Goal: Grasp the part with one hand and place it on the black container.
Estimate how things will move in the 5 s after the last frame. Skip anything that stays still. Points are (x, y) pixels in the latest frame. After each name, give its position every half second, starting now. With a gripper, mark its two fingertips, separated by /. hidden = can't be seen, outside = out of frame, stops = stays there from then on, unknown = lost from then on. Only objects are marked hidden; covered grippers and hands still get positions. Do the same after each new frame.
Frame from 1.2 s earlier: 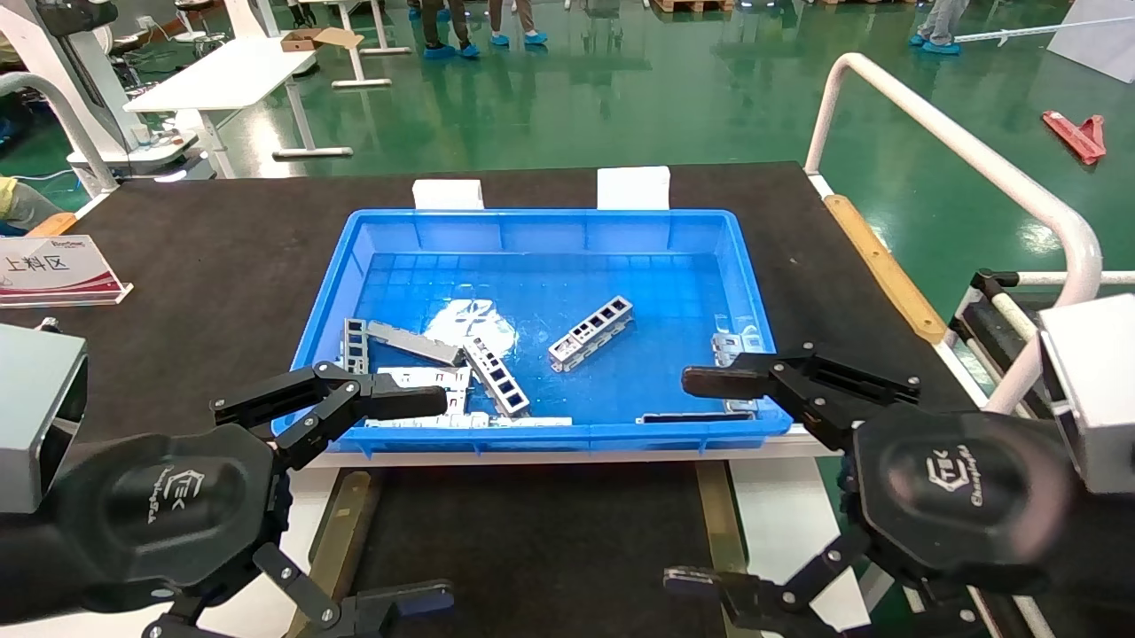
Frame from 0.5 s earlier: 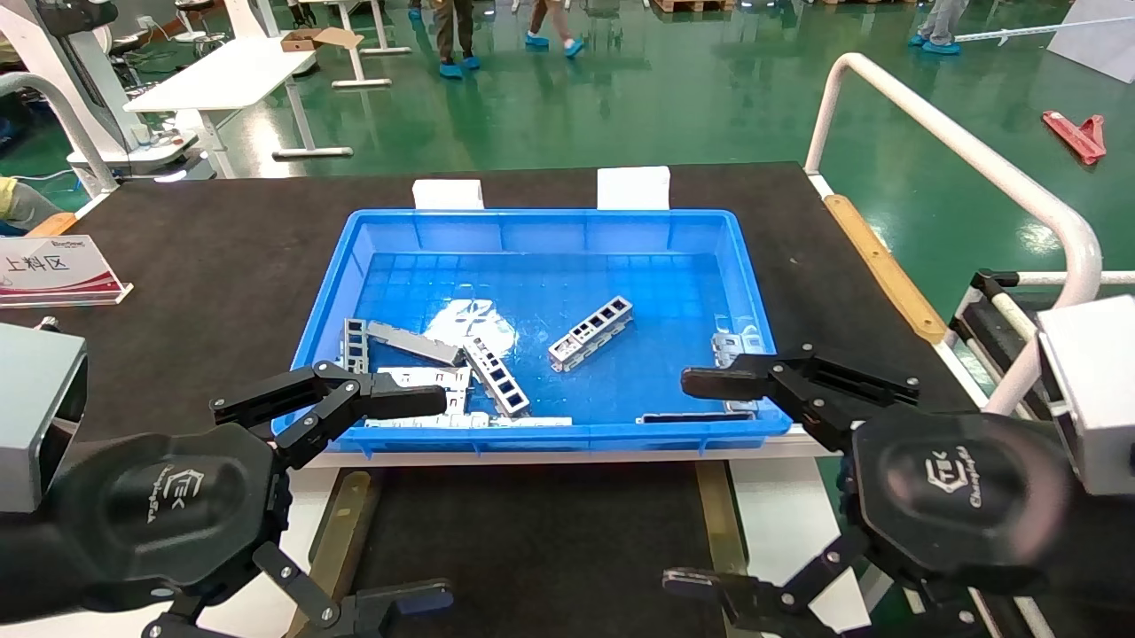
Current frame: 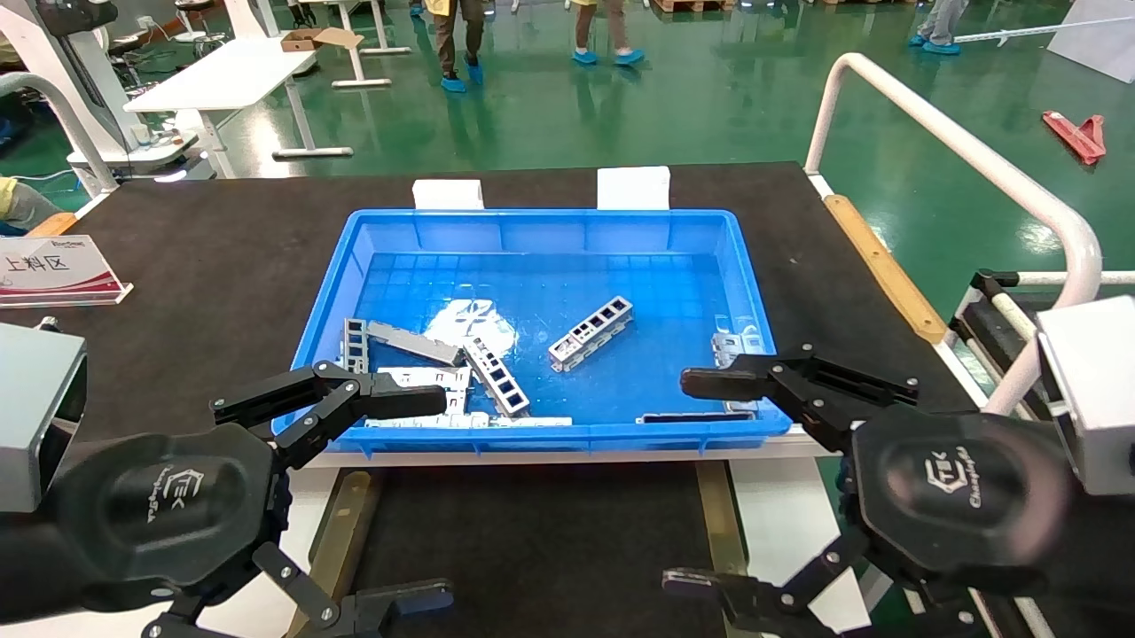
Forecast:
grey metal bracket with square holes: (591, 333) (591, 333) (591, 333) (591, 333) (591, 333) (591, 333) (591, 333) (591, 333) (596, 326) (616, 292) (618, 286)
robot's left gripper: (379, 572)/(389, 408) (383, 563)/(391, 401) (442, 498)/(433, 369) (529, 397)/(502, 313) (592, 336)/(556, 278) (601, 355)/(564, 303) (590, 364)/(551, 316) (583, 358)/(550, 321) (577, 352)/(559, 333) (588, 306)/(579, 297) (603, 292)/(593, 283)
robot's right gripper: (689, 557)/(697, 403) (689, 557)/(697, 403) (689, 556)/(697, 402) (689, 556)/(697, 402) (689, 556)/(697, 402) (689, 556)/(697, 402) (688, 555)/(696, 403) (679, 539)/(687, 412) (665, 505)/(671, 437) (662, 478)/(664, 459) (662, 472)/(663, 465)

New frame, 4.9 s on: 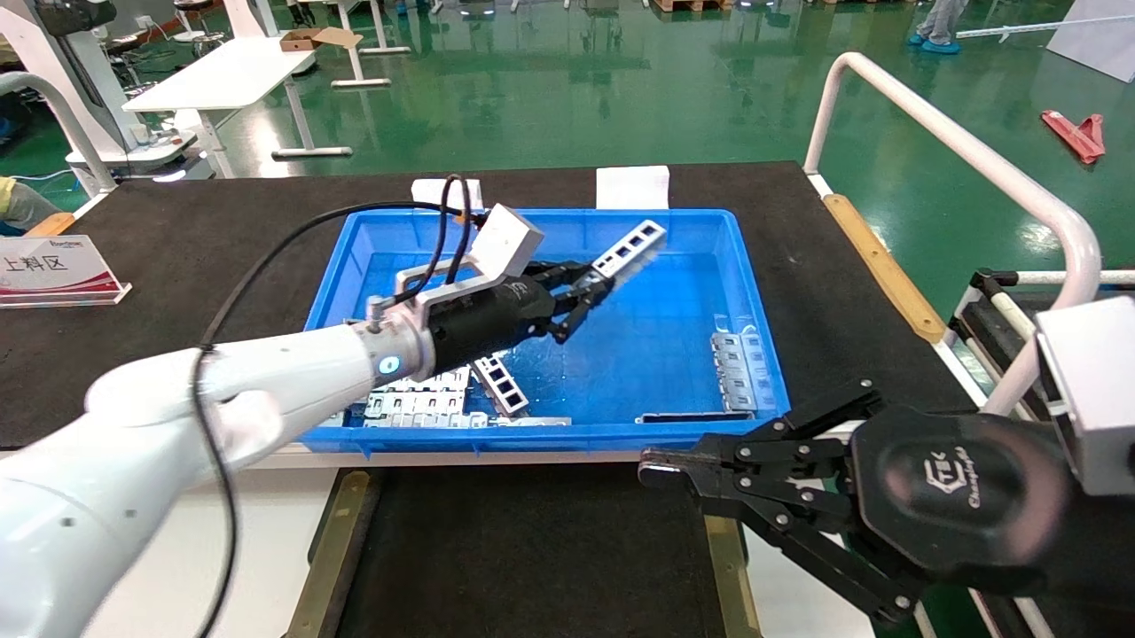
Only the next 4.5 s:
grey metal bracket with square holes: (621, 260) (609, 388) (585, 507) (514, 594) (518, 551) (528, 525) (534, 524) (540, 529) (545, 532) (548, 533)
robot's left gripper: (597, 285)/(588, 276) (594, 361)/(587, 347) (532, 513)/(528, 497) (488, 610)/(479, 598) (495, 579)/(484, 575) (509, 550)/(499, 549) (518, 545)/(507, 546) (522, 545)/(511, 547) (541, 556)/(515, 550) (520, 588)/(477, 559)
robot's right gripper: (662, 472)/(663, 465) (662, 472)/(663, 465) (662, 472)/(663, 465) (662, 472)/(663, 465) (662, 472)/(663, 465) (662, 472)/(663, 465) (662, 472)/(663, 465) (662, 475)/(663, 462) (663, 496)/(668, 444) (675, 533)/(683, 416)

